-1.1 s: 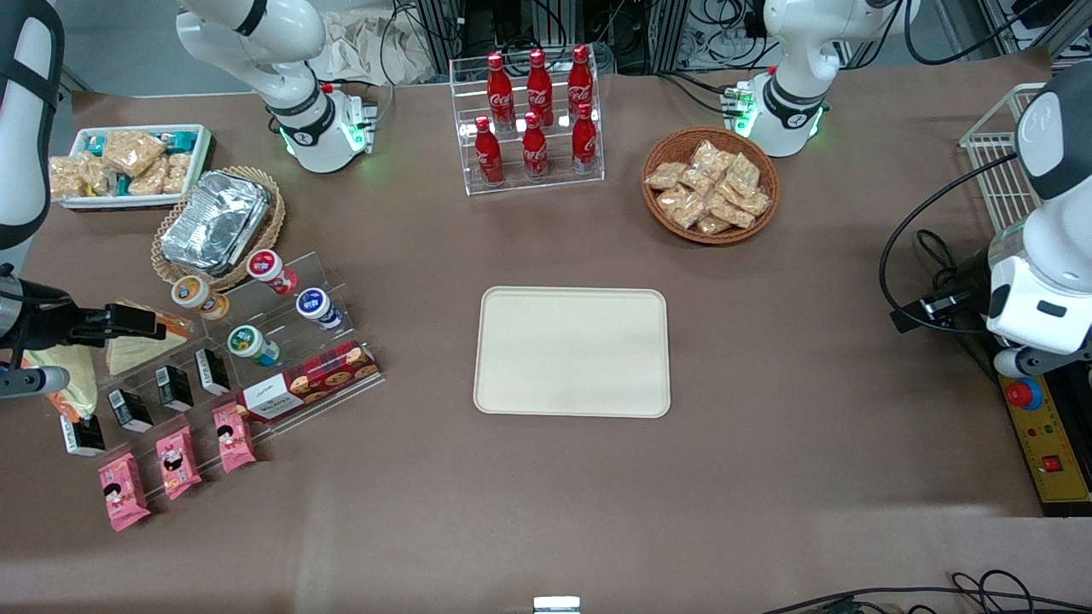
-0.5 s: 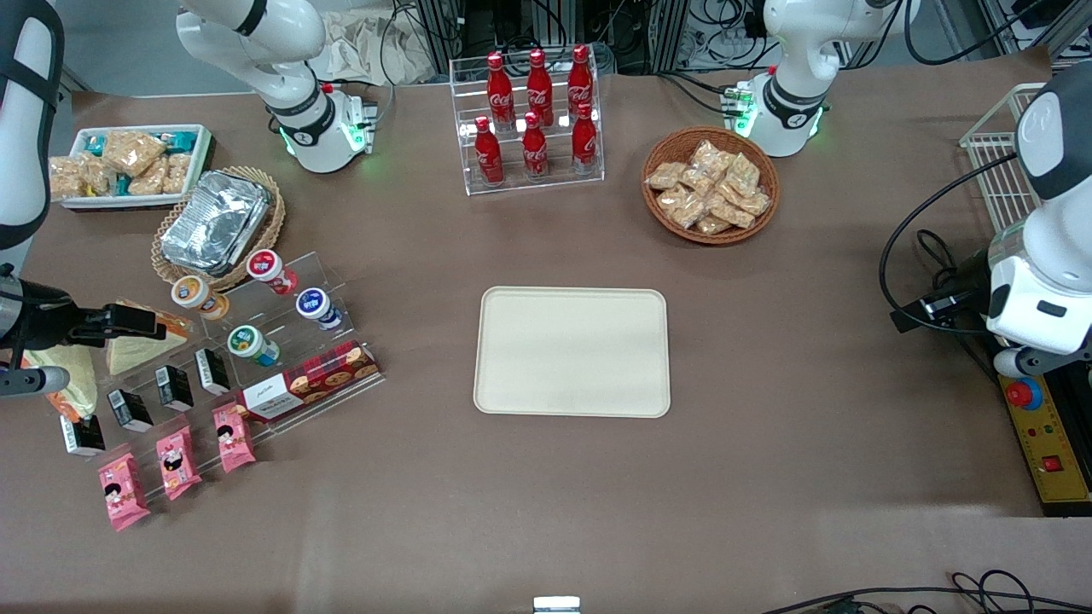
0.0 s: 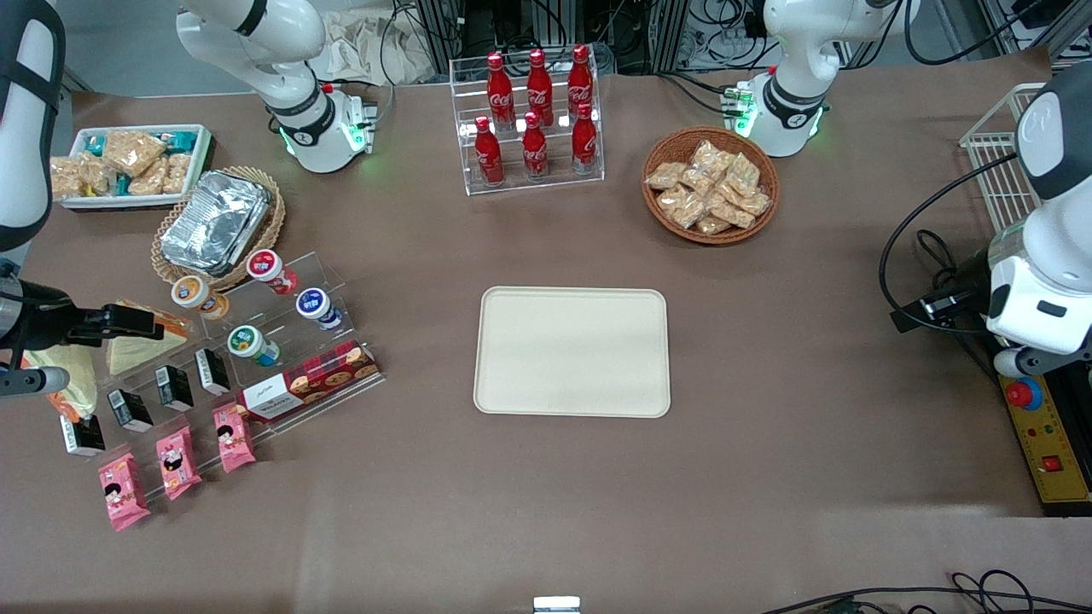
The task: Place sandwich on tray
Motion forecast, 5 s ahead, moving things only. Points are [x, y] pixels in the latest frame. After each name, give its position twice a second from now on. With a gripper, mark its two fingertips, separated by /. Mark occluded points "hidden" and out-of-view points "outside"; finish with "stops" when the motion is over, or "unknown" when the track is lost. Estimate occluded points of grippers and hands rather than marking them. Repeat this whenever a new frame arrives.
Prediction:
wrapped triangular sandwich: [60, 375] [60, 375] [60, 375] [60, 375] [60, 375] [61, 376] [63, 377] [93, 377] [146, 377] [198, 377] [319, 386]
left gripper: [164, 333]/[155, 319] [124, 330]/[115, 318] [64, 329]/[54, 318] [52, 350]/[41, 336] [57, 352]/[45, 340] [62, 355]/[50, 343] [68, 358]/[54, 347] [93, 363]/[83, 350] [133, 368]/[130, 354] [173, 374]/[178, 357] [295, 386]/[301, 369]

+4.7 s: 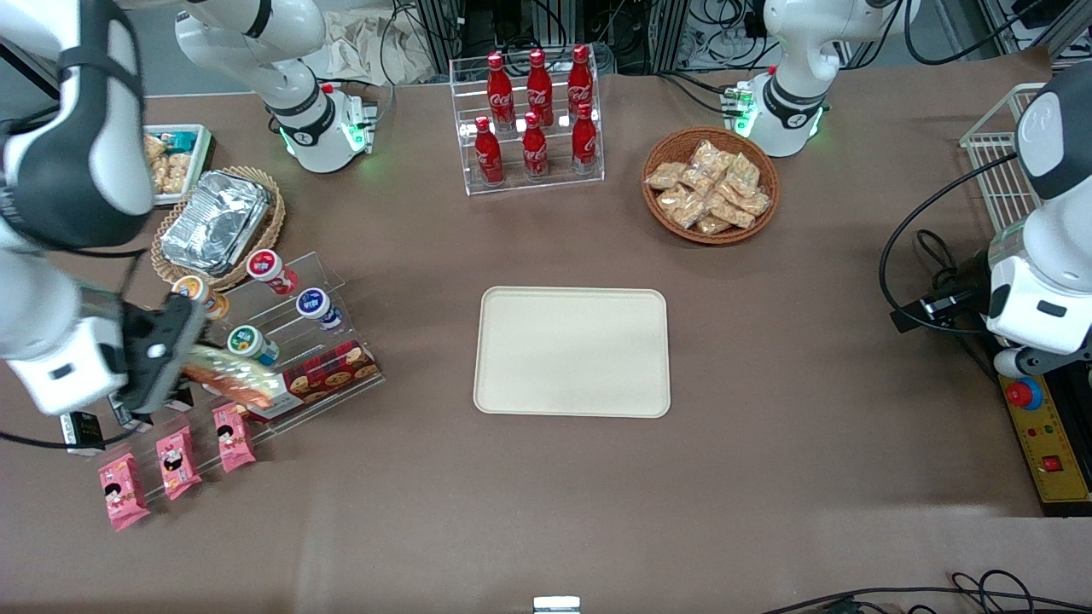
wrapped triangular sandwich: [234, 377] [383, 392] [487, 403] [522, 407] [534, 404] [543, 399] stops
left gripper: [200, 373]/[206, 356] [367, 396]/[373, 378] [480, 410]/[485, 392] [520, 415]/[524, 398] [533, 411]/[536, 395] [540, 406]/[543, 391] [544, 404]/[547, 389] [541, 411]/[546, 387] [503, 420]/[509, 393] [322, 389]/[328, 362] [215, 358]/[208, 338]

